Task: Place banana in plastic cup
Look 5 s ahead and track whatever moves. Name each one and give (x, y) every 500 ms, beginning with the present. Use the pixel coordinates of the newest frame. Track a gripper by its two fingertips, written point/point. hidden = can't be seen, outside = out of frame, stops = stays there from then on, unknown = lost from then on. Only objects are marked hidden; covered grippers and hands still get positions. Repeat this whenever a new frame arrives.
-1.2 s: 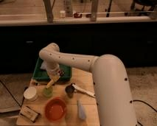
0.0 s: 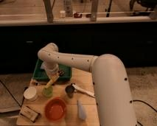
yellow banana: (52, 81) (52, 81) (50, 83) (49, 85) (48, 87) (48, 88) (50, 88) stops
robot's right gripper: (53, 81)/(52, 81) (53, 81)/(52, 80) (51, 83)/(50, 82) (49, 85)/(48, 84) (53, 88)/(42, 85) (55, 89)/(39, 84) (55, 89)/(40, 84) (56, 89)/(40, 84) (56, 88)/(40, 83) stops

